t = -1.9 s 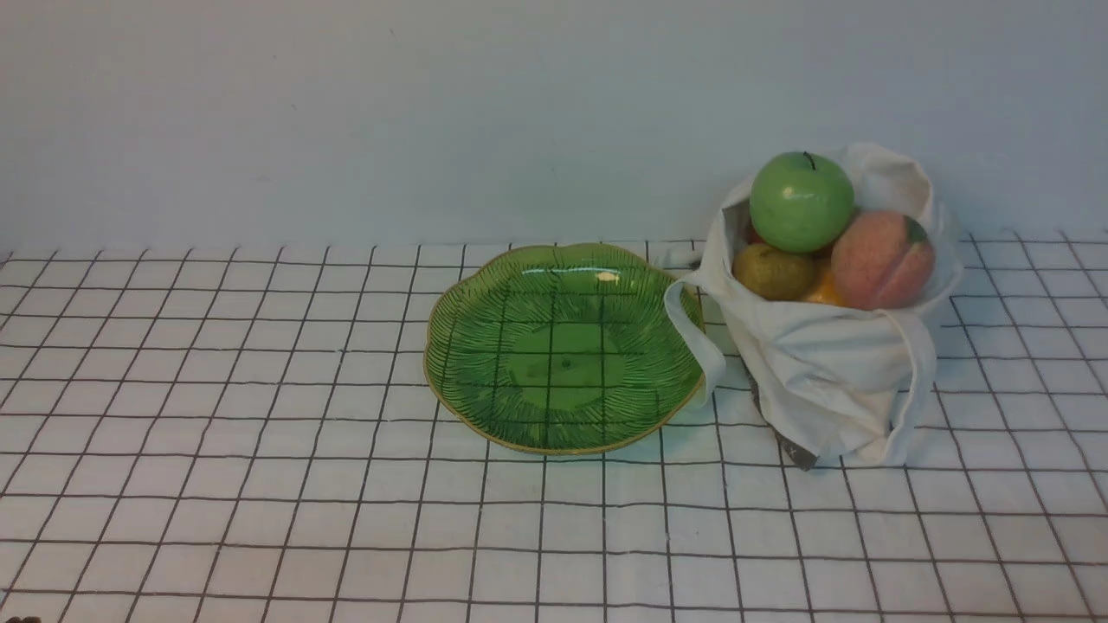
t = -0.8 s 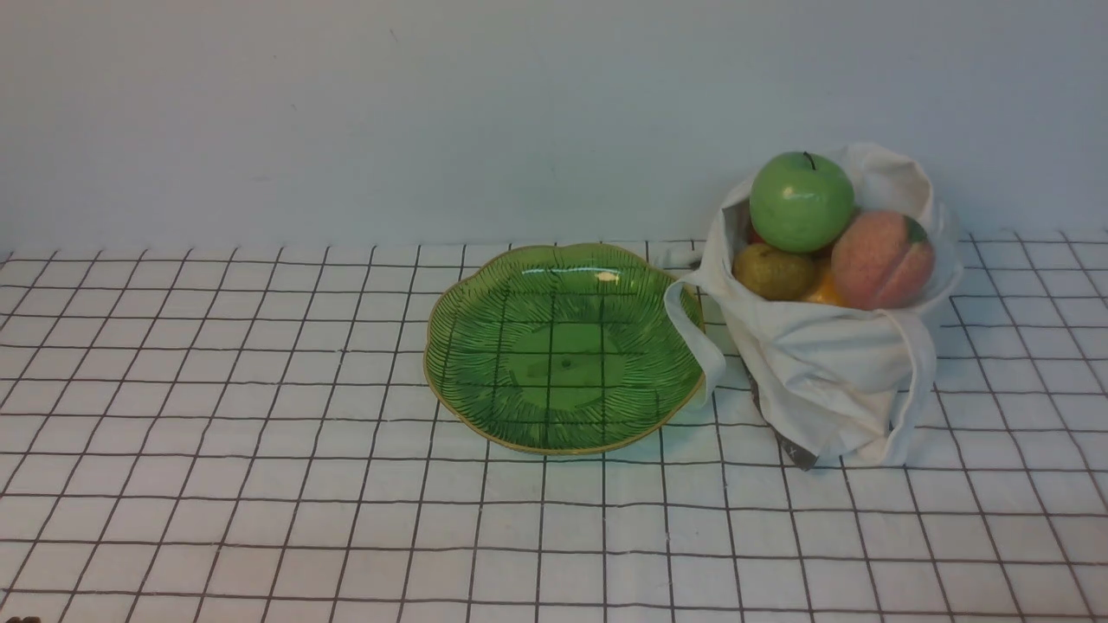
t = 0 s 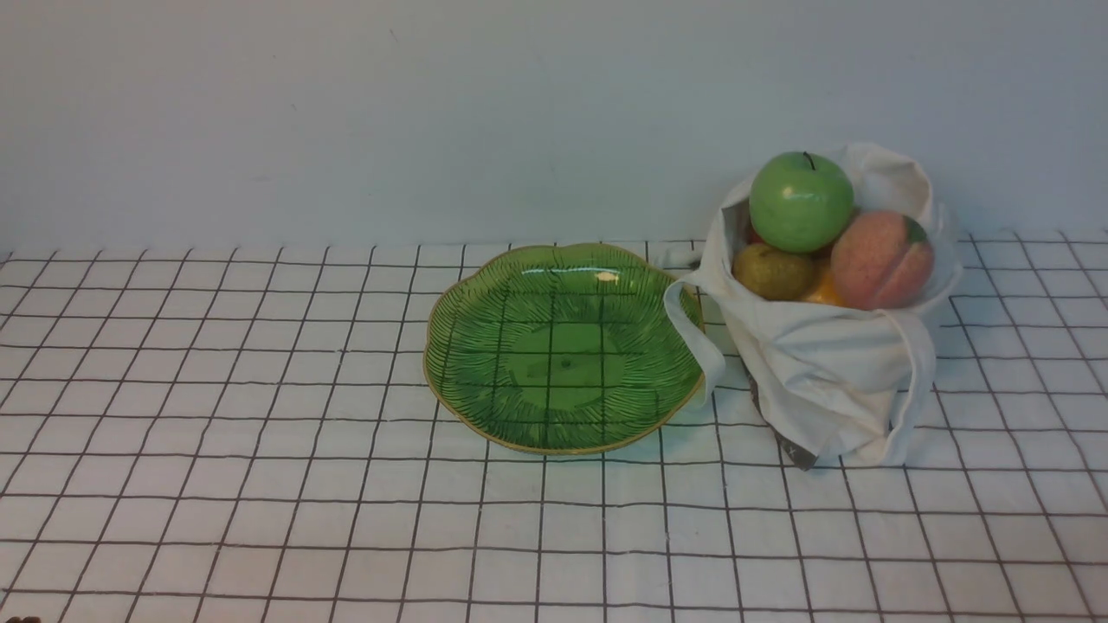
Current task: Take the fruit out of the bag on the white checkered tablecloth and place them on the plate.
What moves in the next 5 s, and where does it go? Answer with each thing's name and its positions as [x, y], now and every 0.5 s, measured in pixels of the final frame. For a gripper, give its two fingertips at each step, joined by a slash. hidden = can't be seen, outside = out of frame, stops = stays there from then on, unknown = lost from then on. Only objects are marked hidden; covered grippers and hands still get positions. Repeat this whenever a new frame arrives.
robot's right gripper: outside outside outside [910, 255]/[931, 253] [766, 174]/[856, 166] [777, 192]/[866, 184] [782, 198]/[858, 191] [813, 197]/[827, 195] [802, 150]/[856, 145] [765, 184]/[852, 182] [767, 191]/[843, 190]

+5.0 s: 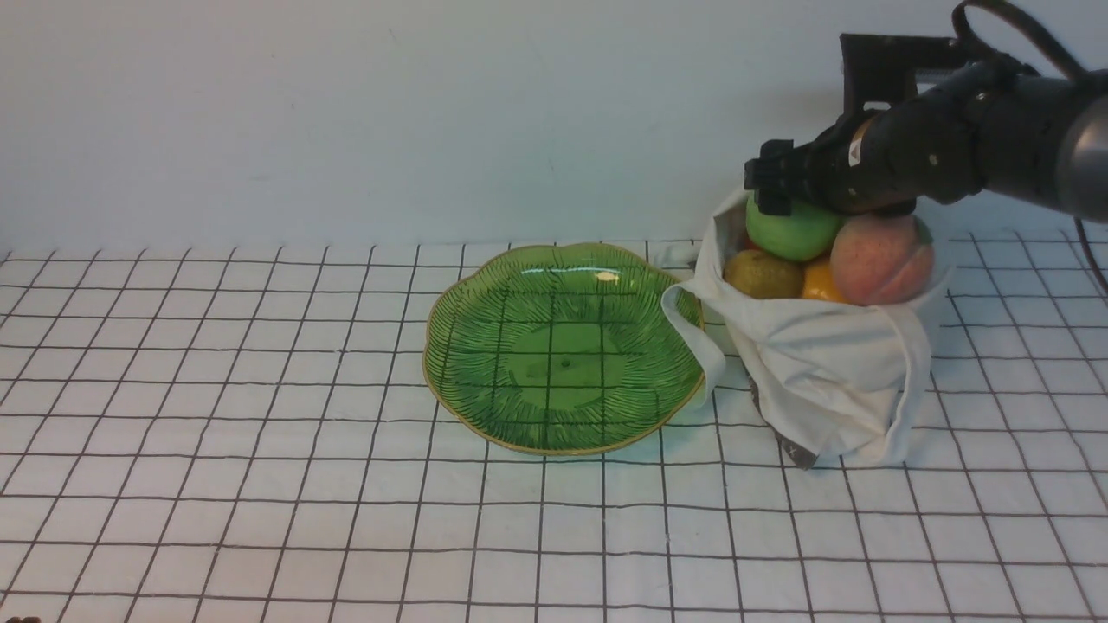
green apple: [795, 213] [808, 170] [802, 121] [629, 297] [552, 313] [537, 316] [523, 319] [517, 325] [539, 337] stops
robot's right gripper: [767, 191]/[843, 190] [772, 183]/[847, 182] [768, 92]/[853, 89] [558, 258]/[633, 238] [569, 273]/[651, 245] [902, 17]/[913, 13] outside [983, 336]/[983, 336] [978, 360]/[978, 360] outside outside

